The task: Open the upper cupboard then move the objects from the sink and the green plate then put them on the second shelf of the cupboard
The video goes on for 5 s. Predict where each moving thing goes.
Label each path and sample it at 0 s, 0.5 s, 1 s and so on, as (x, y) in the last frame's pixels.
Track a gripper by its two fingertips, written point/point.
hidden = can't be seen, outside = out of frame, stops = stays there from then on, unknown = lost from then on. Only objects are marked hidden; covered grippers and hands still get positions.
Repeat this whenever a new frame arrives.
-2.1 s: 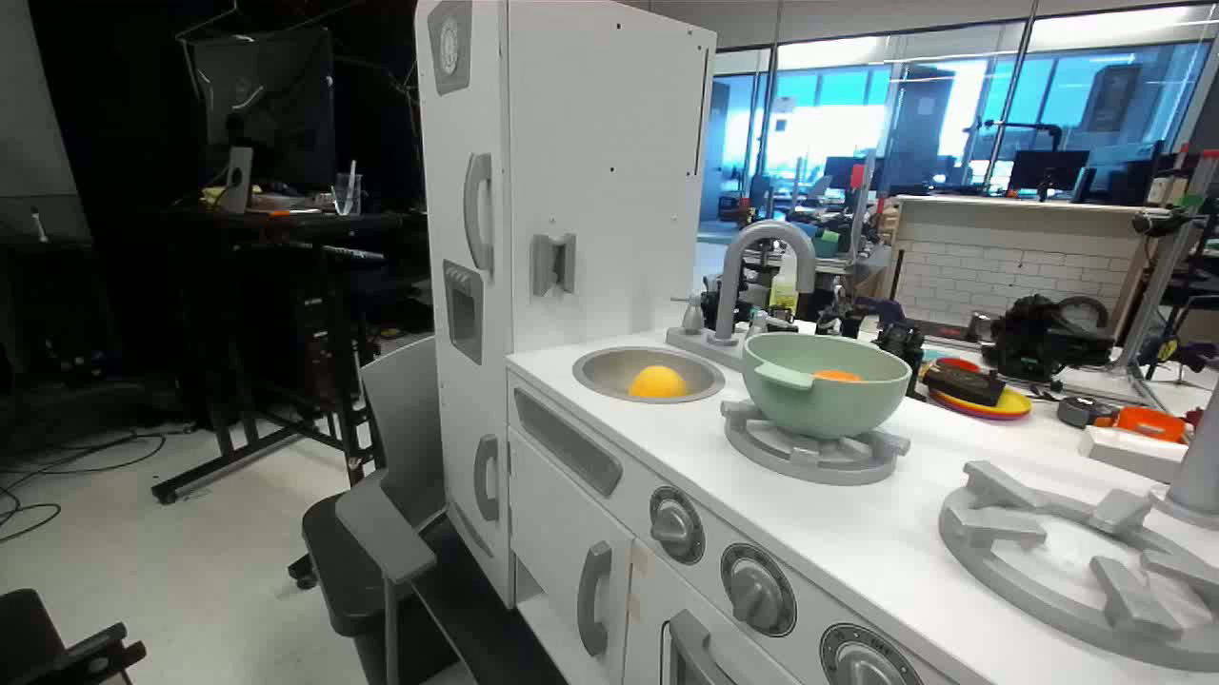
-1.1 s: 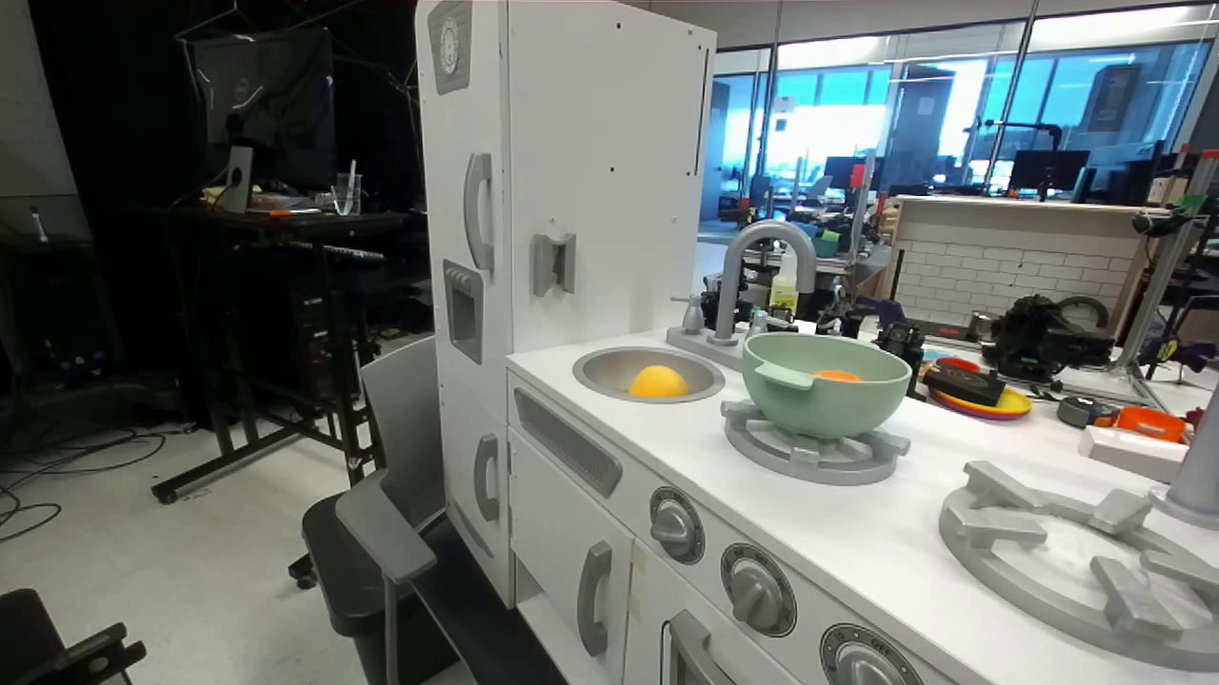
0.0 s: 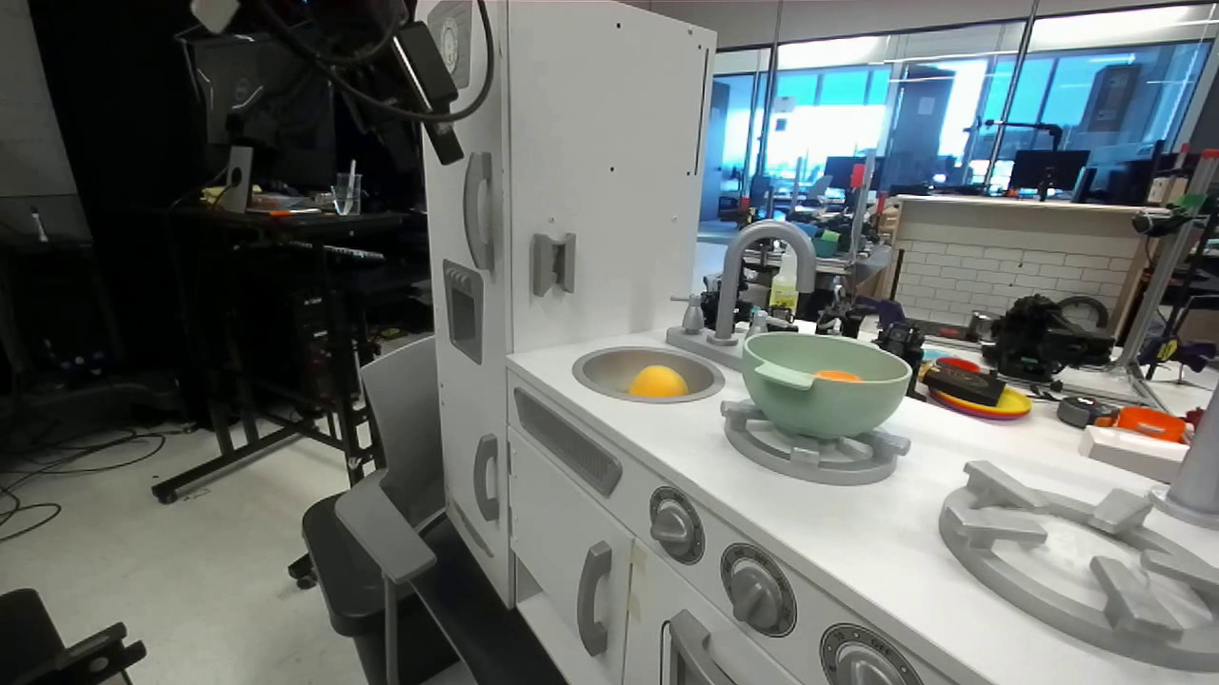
white upper cupboard door: (465, 198) (465, 198) (465, 198) (465, 198) (456, 199) (439, 200) (416, 202) (353, 202) (307, 194) (317, 187) (350, 183)
gripper: (456, 162)/(414, 170) (479, 178)/(439, 183) (489, 188)/(449, 193) (480, 199)/(453, 202) (478, 207)/(472, 207) (462, 208)/(456, 208) (399, 208)/(395, 208) (280, 220)/(277, 220) (33, 254)/(19, 262) outside (283, 44)/(238, 102)

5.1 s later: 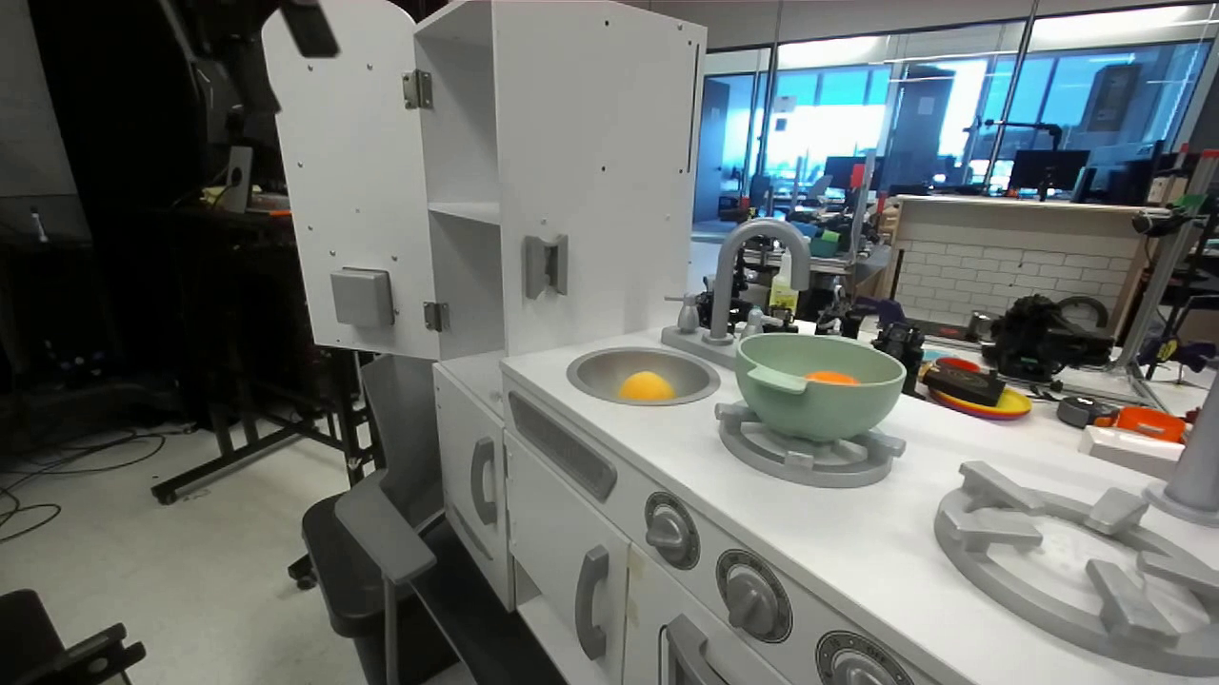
yellow round toy food: (646, 394) (646, 394) (646, 394) (646, 394) (646, 394) (646, 394) (646, 394) (646, 394) (636, 394) (631, 394) (663, 337)
gripper: (329, 56)/(275, 111) (587, 158)/(488, 194) (624, 254)/(533, 273) (664, 289)/(572, 297) (681, 328)/(598, 330) (700, 349)/(621, 350) (697, 378)/(617, 379) (682, 392)/(604, 393) (669, 406)/(603, 406) (649, 406)/(618, 406) (677, 346)/(655, 347)

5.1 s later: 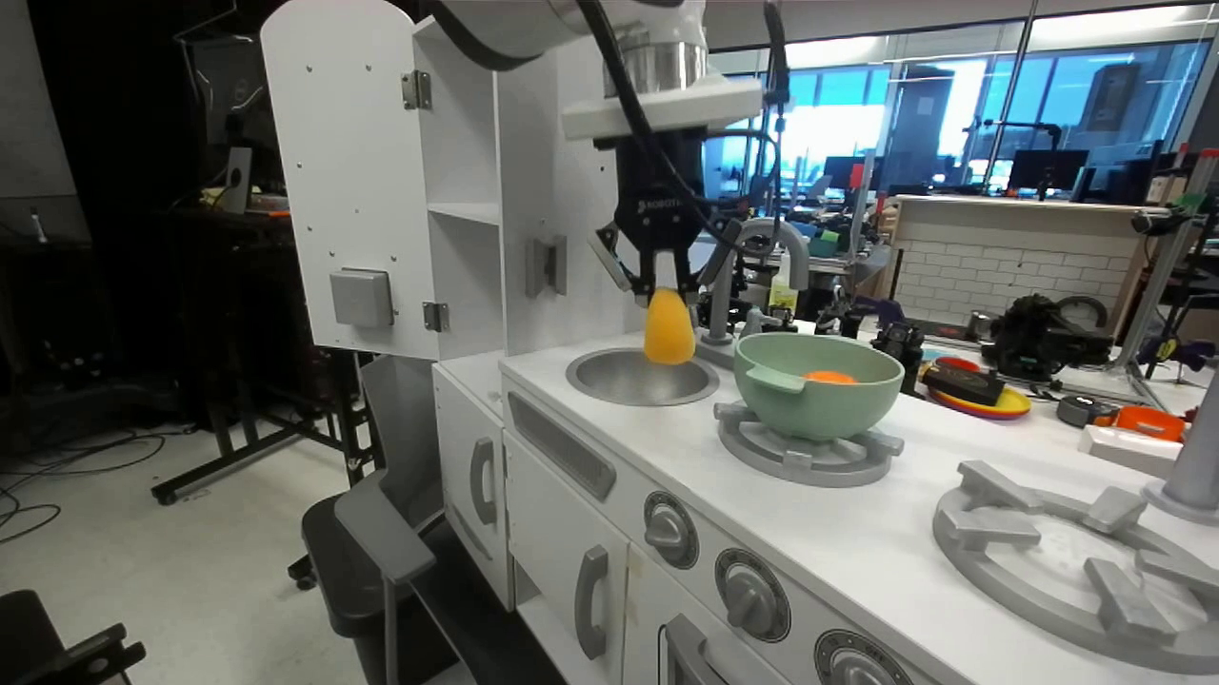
yellow round toy food: (668, 327) (622, 272) (532, 223) (439, 175) (372, 132) (468, 128) (493, 166) (499, 177) stops
gripper: (683, 334)/(660, 335) (643, 277)/(615, 280) (447, 258)/(420, 263) (308, 149)/(285, 155) (387, 136)/(372, 141) (483, 130)/(470, 134) (507, 166)/(494, 171) (524, 167)/(490, 183) (533, 149)/(489, 172) (512, 128)/(469, 153) (462, 119)/(412, 150)

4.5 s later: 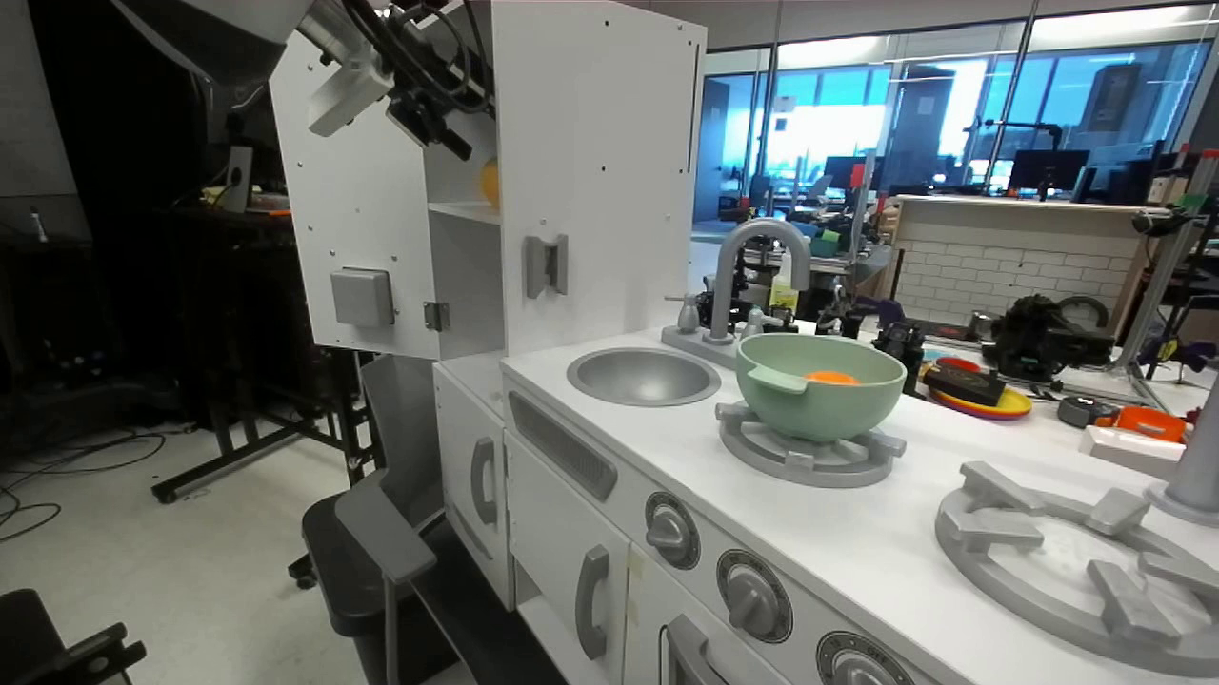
gripper: (515, 129)/(471, 153) (466, 120)/(417, 150) (429, 114)/(358, 159) (641, 69)/(516, 127) (787, 206)/(660, 215) (850, 261)/(733, 256) (914, 309)/(792, 295) (900, 339)/(788, 323) (894, 360)/(783, 341) (887, 378)/(778, 357) (876, 364)/(770, 345)

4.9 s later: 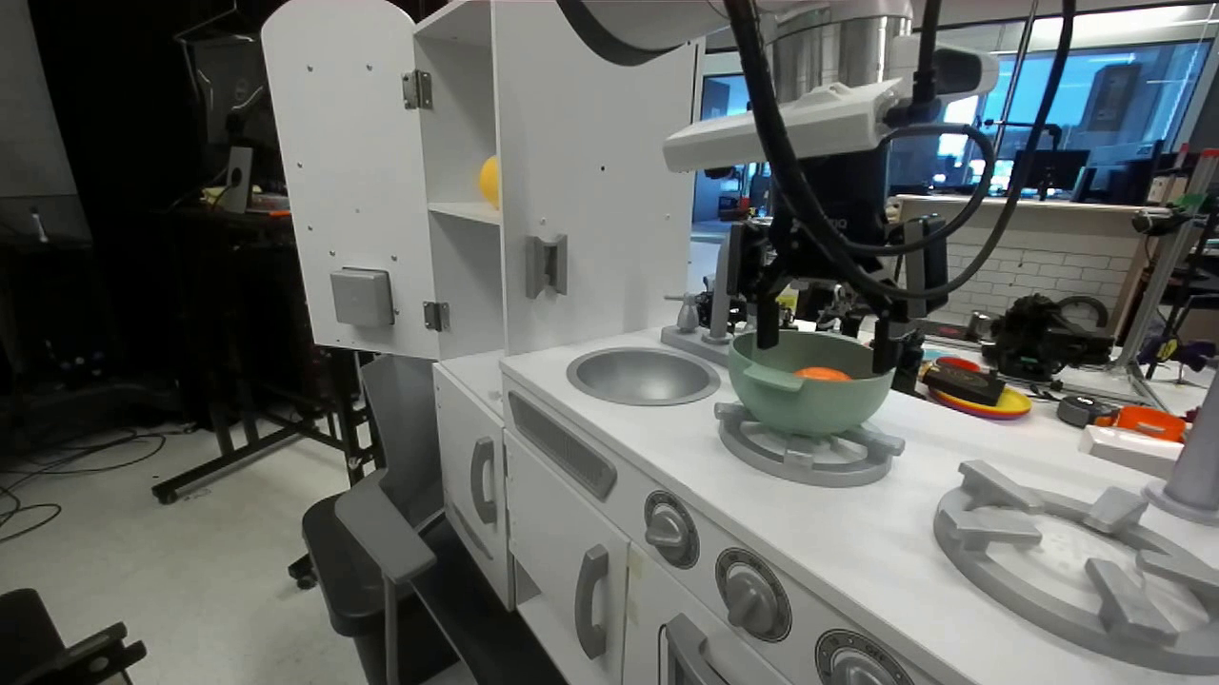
orange and white toy sushi: (821, 386) (816, 384) (812, 383) (808, 379) (806, 375) (804, 374) (795, 371) (799, 362) (802, 315) (711, 198) (484, 177)
gripper: (881, 370)/(773, 350) (859, 356)/(757, 338) (848, 362)/(746, 344) (841, 373)/(741, 353) (841, 386)/(743, 366) (842, 383)/(755, 365) (813, 392)/(779, 384) (822, 392)/(787, 384) (841, 339)/(802, 334) (745, 215)/(705, 218) (519, 192)/(485, 197)

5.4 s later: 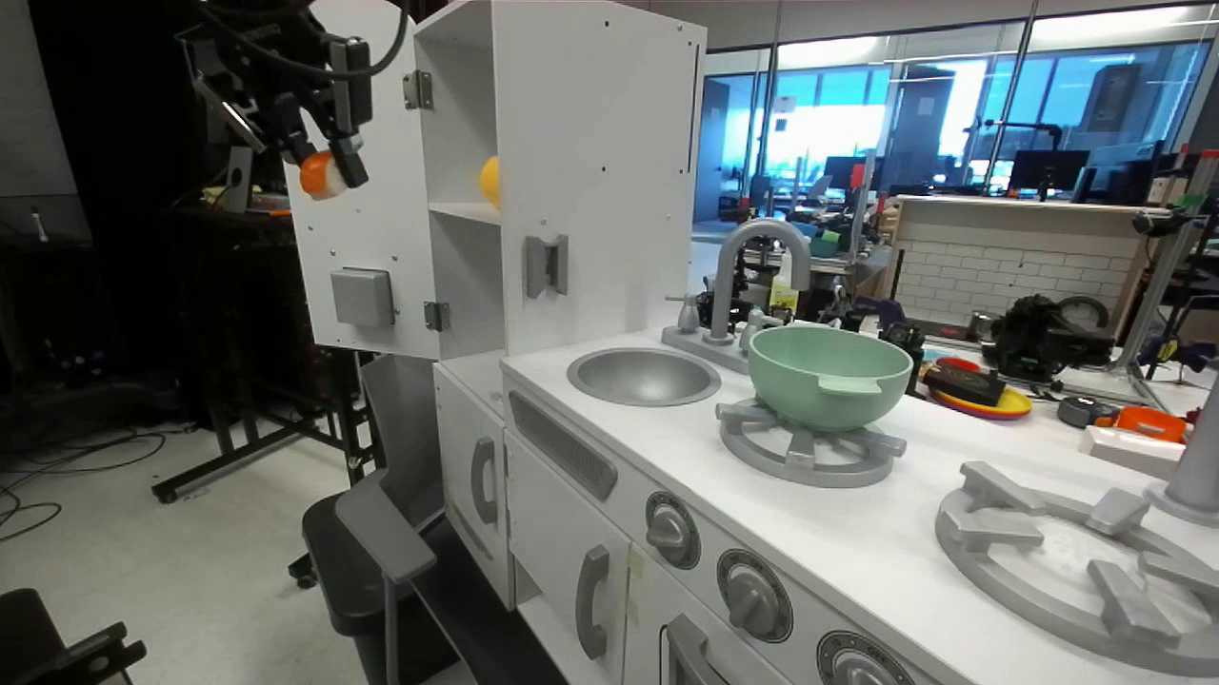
orange and white toy sushi: (324, 175) (324, 155) (385, 137) (435, 159) (482, 181) (501, 185) hidden hidden hidden hidden hidden
gripper: (360, 184)/(331, 189) (356, 157)/(333, 163) (411, 138)/(392, 143) (454, 170)/(439, 174) (498, 178)/(484, 181) (519, 178)/(506, 182) (527, 182)/(507, 189) (528, 176)/(493, 189) (503, 163)/(464, 179) (447, 148)/(392, 170) (347, 167)/(256, 188)

